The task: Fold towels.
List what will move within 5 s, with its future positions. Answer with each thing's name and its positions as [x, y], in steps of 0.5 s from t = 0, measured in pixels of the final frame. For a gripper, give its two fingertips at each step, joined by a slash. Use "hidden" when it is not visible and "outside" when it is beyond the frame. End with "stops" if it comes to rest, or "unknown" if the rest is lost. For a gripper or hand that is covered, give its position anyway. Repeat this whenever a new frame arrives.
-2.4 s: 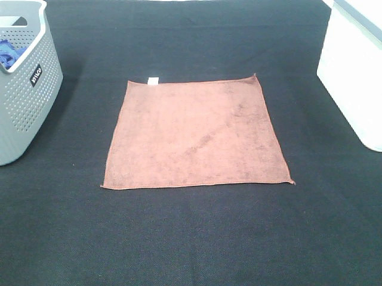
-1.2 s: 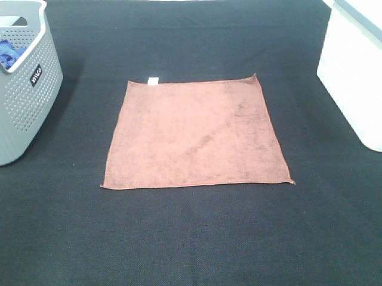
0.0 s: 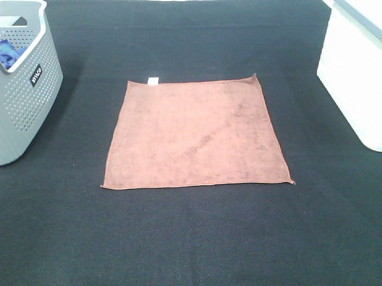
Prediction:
orange towel: [195, 136] [195, 136] [195, 136] [195, 136] [195, 136] [195, 136] [195, 136] [195, 136] [195, 135] [199, 135] [199, 149]
left gripper: outside outside outside outside outside [56, 167]/[28, 186] [92, 163]/[68, 180] [107, 151]/[88, 166] [148, 148]/[128, 160] [144, 166]/[139, 169] [128, 189]/[124, 192]
right gripper: outside outside outside outside outside [312, 133]/[357, 145] [281, 138]/[317, 151] [274, 149]/[304, 163] [243, 144]/[273, 155] [262, 156]/[268, 159] [276, 181]/[280, 183]

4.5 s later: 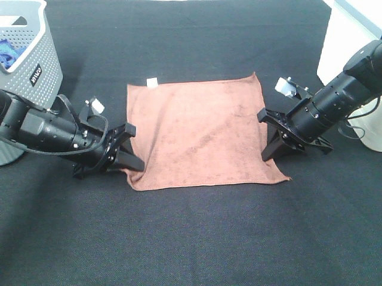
orange towel: [199, 135] [199, 148] [195, 141] [192, 133] [191, 126] [192, 126] [192, 126] [192, 126] [190, 127] [186, 125] [186, 120]
left gripper: [143, 167]/[140, 170] [128, 187]/[124, 190] [123, 161]/[119, 165] [122, 129]/[118, 133] [127, 104]/[123, 108] [135, 103]/[122, 111] [136, 113]/[110, 125] [133, 128]/[112, 136] [127, 128]/[118, 132] [131, 116]/[127, 119] [158, 90]/[154, 93]
right gripper: [264, 157]/[268, 159] [276, 179]/[280, 181] [273, 148]/[277, 150] [265, 119]/[268, 122] [255, 105]/[258, 107] [246, 104]/[261, 111] [241, 103]/[272, 116] [245, 108]/[278, 119] stops

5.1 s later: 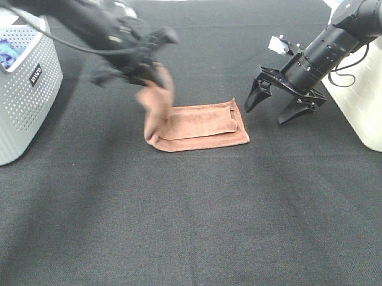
orange towel: [186, 119] [199, 125] [200, 125] stops
left gripper: [165, 83]/[161, 86] [208, 108]/[202, 111] [227, 98]/[209, 111] [223, 64]/[197, 81] [182, 36]/[159, 54] [165, 28]/[144, 46] [160, 27]/[137, 42] [128, 15]/[102, 24] outside outside outside
right gripper: [246, 110]/[279, 122] [246, 111]/[279, 123] [245, 110]/[279, 123] [234, 98]/[269, 115] [190, 94]/[219, 112] [195, 97]/[221, 114] [221, 93]/[251, 107] [246, 75]/[281, 86] [297, 62]/[336, 73] outside outside

